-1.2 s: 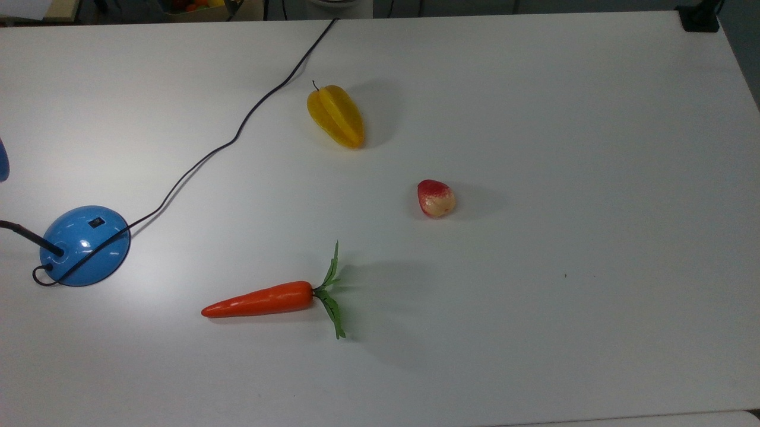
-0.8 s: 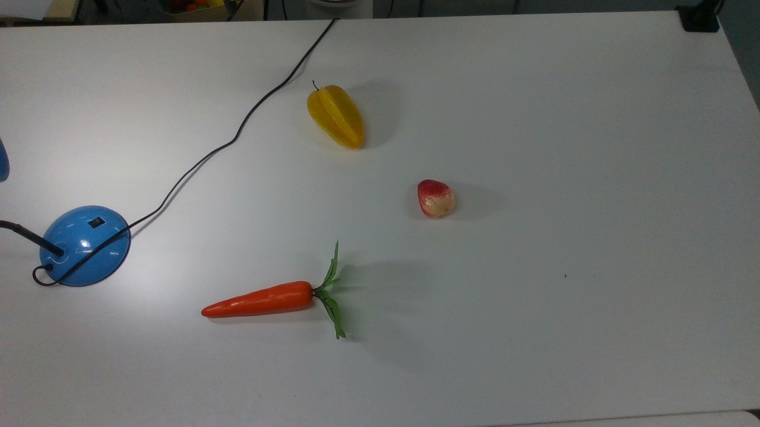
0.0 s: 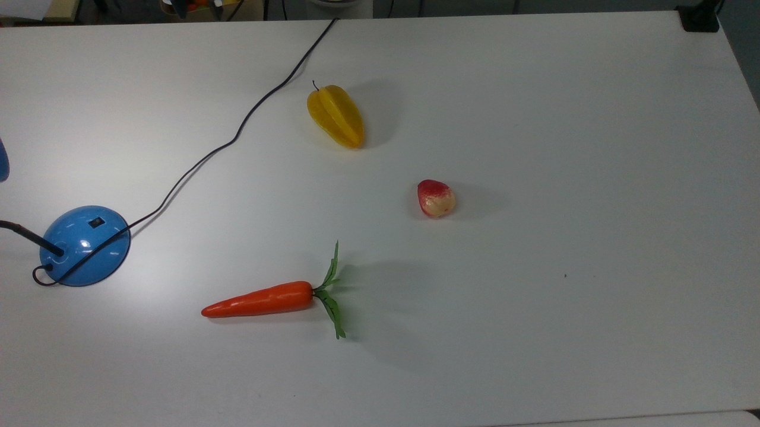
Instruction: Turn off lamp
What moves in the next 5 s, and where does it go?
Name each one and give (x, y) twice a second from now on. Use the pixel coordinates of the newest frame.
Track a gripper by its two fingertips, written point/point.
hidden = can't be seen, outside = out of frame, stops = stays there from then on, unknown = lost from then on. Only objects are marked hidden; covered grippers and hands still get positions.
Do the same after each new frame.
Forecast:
black two-finger robot gripper: (183, 17)/(220, 20) (190, 31)/(196, 31) (173, 68)/(178, 69) (149, 118)/(155, 119) (114, 159)/(120, 159) (86, 185)/(92, 184) (74, 200)/(80, 199) (80, 209)/(86, 209) (88, 217)/(94, 217) stops

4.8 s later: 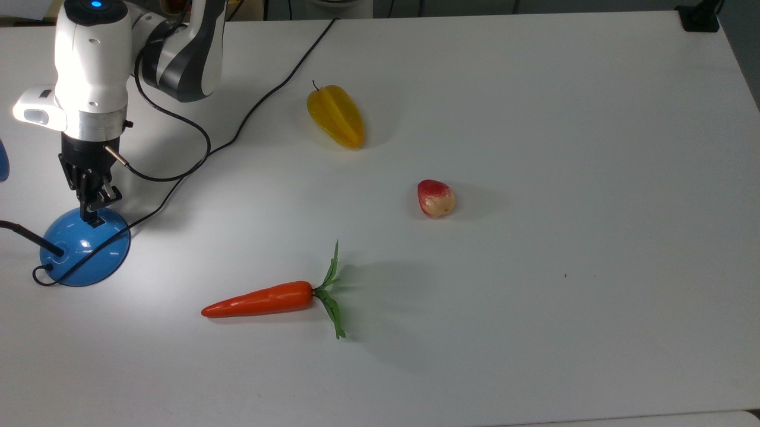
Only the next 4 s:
black two-finger robot gripper: (85, 221)/(91, 221) (90, 225)/(96, 225) (91, 225)/(97, 225) (93, 226)/(99, 226) (95, 224)/(101, 224) (97, 216)/(103, 216) (145, 149)/(151, 150) (203, 68)/(234, 74) (195, 32)/(255, 40)

